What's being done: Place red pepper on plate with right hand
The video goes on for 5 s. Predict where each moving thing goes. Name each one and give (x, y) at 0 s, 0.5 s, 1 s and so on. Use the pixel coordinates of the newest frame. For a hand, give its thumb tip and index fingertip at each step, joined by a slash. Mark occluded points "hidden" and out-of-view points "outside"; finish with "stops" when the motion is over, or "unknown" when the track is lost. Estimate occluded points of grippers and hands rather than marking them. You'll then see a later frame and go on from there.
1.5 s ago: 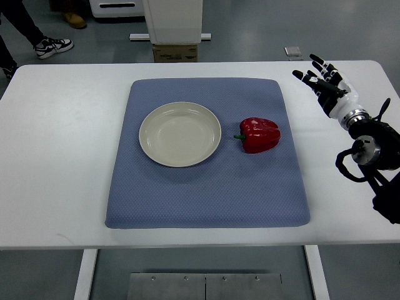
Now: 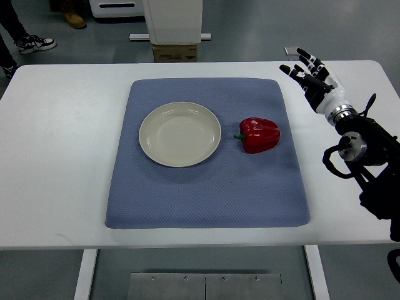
red bell pepper: (259, 135) (259, 135) (259, 135) (259, 135) (259, 135) (259, 135) (259, 135) (259, 136) (258, 127) (255, 111) (238, 107)
right robot hand: (281, 67)/(298, 50) (270, 70)/(285, 49) (258, 80)/(267, 48) (250, 97)/(251, 57) (249, 117)/(242, 79) (248, 136)/(234, 100) (251, 148)/(233, 113) (256, 153)/(238, 121) (255, 146)/(238, 113) (250, 130)/(236, 97) (233, 127)/(220, 93)

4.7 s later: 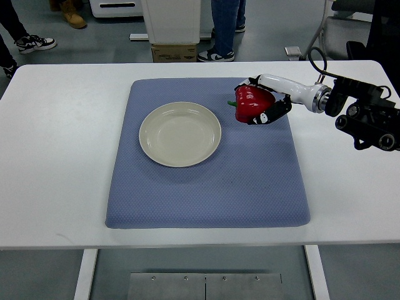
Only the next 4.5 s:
red bell pepper: (254, 104) (226, 110) (199, 117) (178, 124) (185, 130) (190, 130) stops
right robot hand: (248, 123)/(235, 89) (221, 130)/(208, 95) (194, 136)/(180, 101) (172, 144)/(160, 108) (179, 149)/(170, 113) (184, 149)/(175, 114) (183, 144)/(171, 107) (195, 120)/(189, 81) (232, 91)/(239, 58) (254, 86)/(267, 59)

